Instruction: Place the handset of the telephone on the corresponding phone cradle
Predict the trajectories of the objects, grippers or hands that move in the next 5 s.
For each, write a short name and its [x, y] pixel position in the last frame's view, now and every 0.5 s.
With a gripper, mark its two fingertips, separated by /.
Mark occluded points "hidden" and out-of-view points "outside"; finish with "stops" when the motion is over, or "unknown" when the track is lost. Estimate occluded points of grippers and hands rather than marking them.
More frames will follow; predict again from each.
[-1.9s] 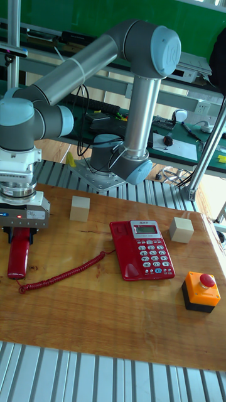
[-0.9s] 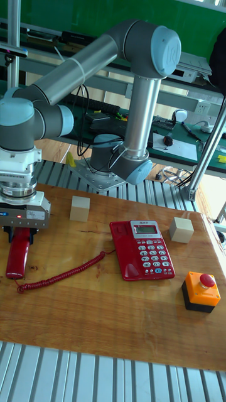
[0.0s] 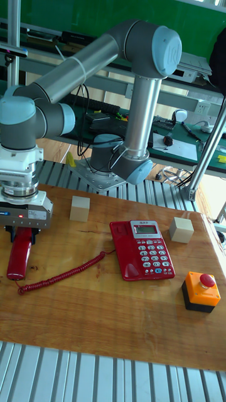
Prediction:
red telephone handset: [21, 249] [25, 249] [29, 248] [45, 246] [62, 245] [72, 244] [83, 243] [94, 243] [97, 243] [95, 242] [94, 242]
robot gripper: [12, 242]/[34, 244] [16, 242]/[38, 244] [19, 241]/[41, 243] [35, 240]/[57, 241] [51, 238]/[72, 238] [61, 238]/[83, 237] [72, 238]/[92, 237] [82, 239]/[102, 237] [85, 239]/[104, 237] [83, 237]/[102, 236] [82, 237]/[101, 236]

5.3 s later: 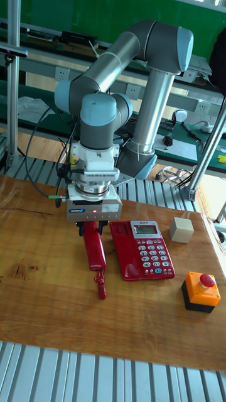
red telephone handset: [93, 241] [91, 242] [92, 242] [96, 243] [102, 241] [109, 237] [108, 236] [108, 235] stops
robot gripper: [81, 236]/[101, 235] [79, 236]/[99, 236] [80, 237]/[100, 236] [84, 238]/[104, 237] [91, 236]/[110, 235] [97, 233]/[117, 233] [97, 232]/[117, 232] [97, 231]/[116, 231] [97, 230]/[116, 230] [97, 230]/[117, 230] [98, 229]/[117, 230]

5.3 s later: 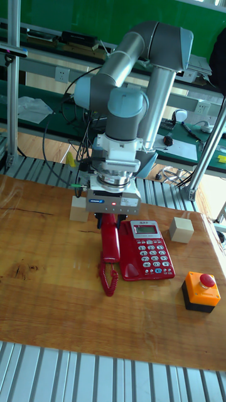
red telephone handset: [110, 234] [119, 235] [127, 237] [136, 238] [135, 241] [133, 243] [132, 244] stops
robot gripper: [99, 229]/[118, 230] [107, 230]/[126, 231] [115, 231]/[134, 231] [124, 232]/[142, 232] [122, 234]/[140, 234] [121, 236]/[139, 236] [120, 238]/[138, 237] stops

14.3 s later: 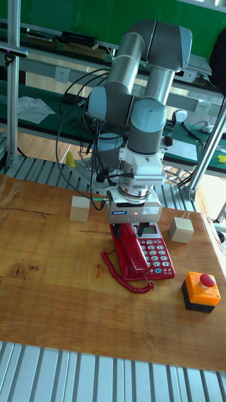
red telephone handset: [132, 246] [131, 246] [130, 246] [129, 247] stops
robot gripper: [117, 238]/[139, 237] [115, 239]/[138, 239] [114, 239]/[138, 240] [114, 239]/[137, 240] [113, 239]/[136, 240] [114, 239]/[137, 240] [116, 240]/[140, 240] [119, 240]/[142, 240] [118, 238]/[142, 238] [116, 235]/[139, 235] [116, 231]/[138, 232]

